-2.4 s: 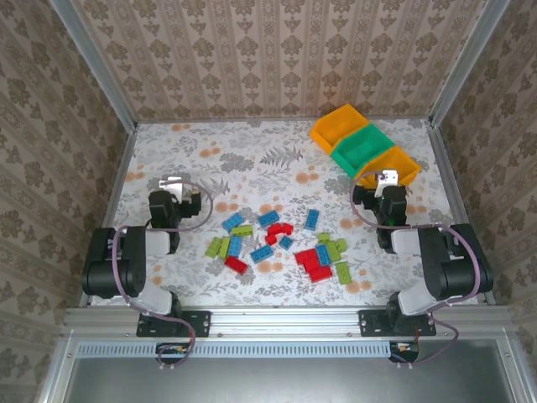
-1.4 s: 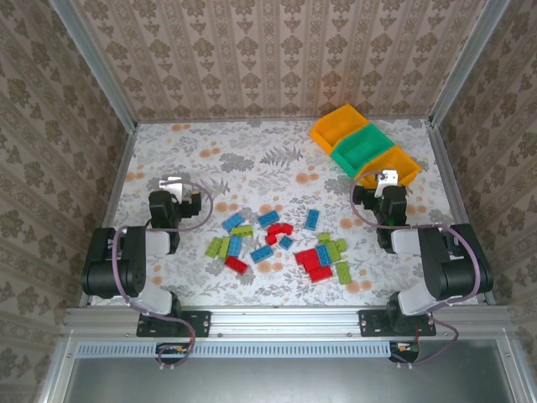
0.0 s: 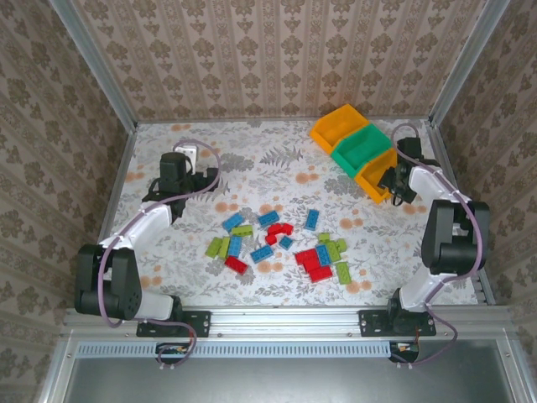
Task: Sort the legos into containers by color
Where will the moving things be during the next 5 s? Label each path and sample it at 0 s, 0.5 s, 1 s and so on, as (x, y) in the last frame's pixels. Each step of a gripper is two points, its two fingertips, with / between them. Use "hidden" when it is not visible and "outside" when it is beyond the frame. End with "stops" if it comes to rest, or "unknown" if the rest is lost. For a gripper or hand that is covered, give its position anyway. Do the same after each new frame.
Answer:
orange and green three-bin container: (363, 151) (349, 163) (317, 173) (301, 181) (296, 184) stops
robot's left gripper: (183, 170)/(212, 172) (182, 171)/(211, 172) (182, 172)/(211, 172) (180, 175)/(210, 175) (182, 177)/(211, 177) (186, 178)/(215, 179) (187, 179)/(215, 179) (187, 179)/(215, 179) (187, 179)/(216, 179) (208, 184)/(237, 191) (208, 204)/(237, 209)
robot's right gripper: (386, 186)/(402, 195) (393, 190)/(397, 193) (373, 190)/(377, 191) (346, 189)/(361, 189) (337, 185)/(359, 185) (311, 233)/(330, 231) (315, 238)/(331, 236) (318, 235)/(327, 234) (330, 194)/(339, 195) (329, 186)/(339, 187) (326, 186)/(342, 187)

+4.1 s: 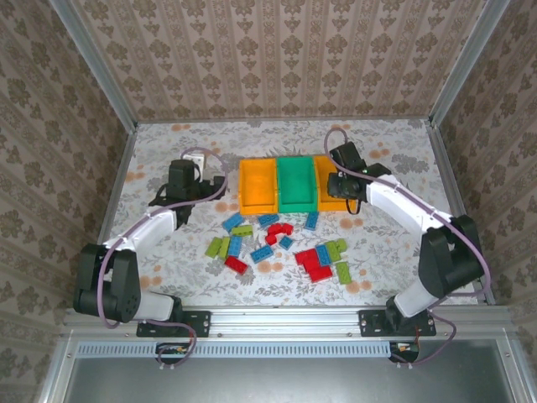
long lime green brick: (332, 251) (332, 251) (332, 251) (332, 251) (332, 251) (332, 250) (332, 244) (326, 231) stops
robot's left gripper: (190, 179)/(219, 180) (212, 187)/(240, 195) (208, 206)/(236, 210) (209, 205)/(238, 208) (217, 196)/(246, 199) stops
robot's right gripper: (334, 188)/(343, 189) (329, 187)/(340, 187) (325, 186)/(342, 187) (334, 212)/(353, 213) (335, 244)/(350, 243) (337, 249)/(347, 248) (338, 244)/(345, 243) (331, 232)/(338, 231) (327, 231)/(340, 230) (329, 229)/(339, 228) (332, 222)/(339, 222)

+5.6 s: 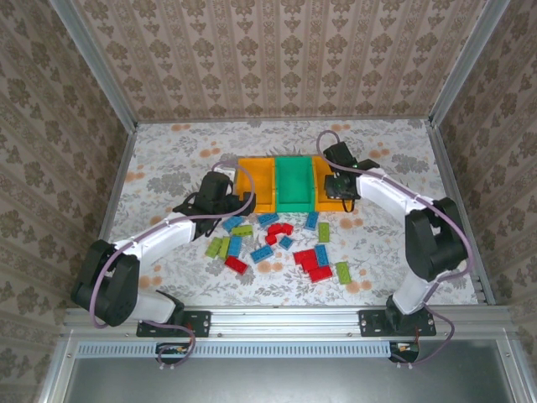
long lime green brick: (324, 233) (324, 233) hidden hidden hidden (327, 203) hidden hidden (328, 190) stops
robot's right gripper: (334, 191)/(341, 192) (325, 190)/(344, 191) (326, 226)/(344, 227) (315, 237)/(332, 238) (321, 239)/(330, 239) (328, 215)/(336, 216) (329, 192)/(338, 193) (321, 190)/(341, 192) (331, 229)/(352, 230) (336, 264)/(358, 266) (334, 272)/(354, 274)

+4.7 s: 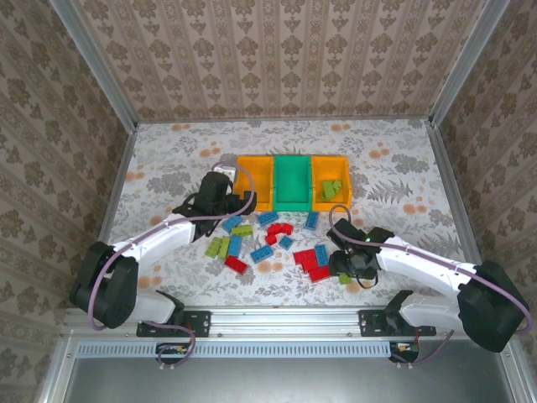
long lime green brick: (343, 273) (343, 273) (340, 237) (337, 201) hidden (338, 192) stops
robot's left gripper: (222, 192)/(250, 196) (222, 192)/(250, 196) (223, 193)/(251, 196) (223, 193)/(251, 196) (221, 198)/(249, 202) (220, 218)/(248, 218) (227, 229)/(254, 228) (229, 230)/(252, 229) (236, 225)/(252, 225) (236, 225)/(255, 225) (237, 226)/(258, 226)
robot's right gripper: (336, 270)/(357, 272) (335, 273)/(352, 274) (336, 261)/(346, 262) (333, 202)/(343, 203) (330, 182)/(343, 183) (325, 179)/(346, 182) (329, 179)/(351, 182) (335, 186)/(358, 189) (341, 187)/(365, 192) (343, 190)/(367, 195) (344, 193)/(367, 197)

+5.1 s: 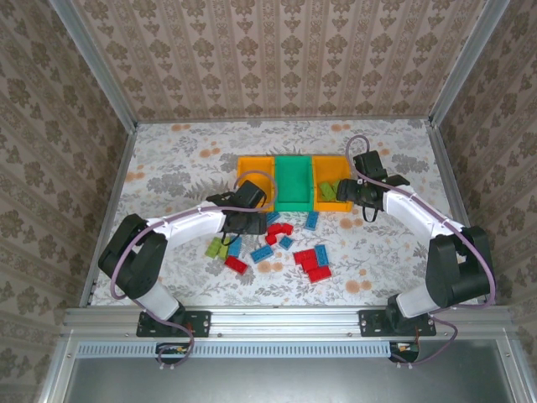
robot's left gripper: (237, 225)/(259, 226) (240, 225)/(262, 226) (245, 225)/(266, 226) (243, 227)/(265, 228) (242, 227)/(263, 229) (240, 227)/(263, 230) (242, 226)/(264, 230) (244, 226)/(263, 230) (245, 217)/(264, 221) (282, 177)/(301, 180) (320, 170)/(336, 172)
robot's right gripper: (344, 193)/(367, 197) (344, 194)/(367, 199) (344, 194)/(367, 199) (344, 194)/(368, 199) (344, 194)/(368, 199) (344, 194)/(368, 199) (345, 194)/(369, 199) (345, 193)/(369, 199) (347, 191)/(370, 197) (357, 196)/(381, 205) (357, 215)/(379, 225)

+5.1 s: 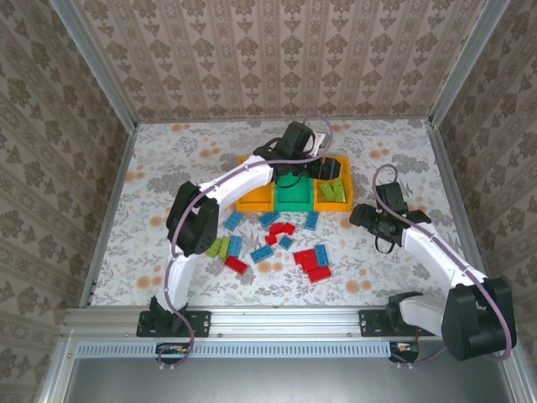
robot's left gripper: (322, 170)/(338, 172) (319, 171)/(342, 173) (309, 168)/(333, 172) (289, 175)/(313, 180) (263, 178)/(288, 181) (253, 181)/(279, 184) (246, 180)/(272, 181) (231, 193)/(258, 194) (215, 215)/(242, 220) (216, 220)/(241, 226) (220, 222)/(241, 227)
robot's right gripper: (357, 217)/(379, 228) (334, 230)/(357, 235) (318, 249)/(341, 251) (307, 229)/(329, 234) (300, 221)/(318, 225) (307, 223)/(318, 225) (307, 225)/(316, 226) (299, 205)/(307, 206) (295, 192)/(304, 193) (289, 190)/(307, 192) (290, 185)/(311, 189)

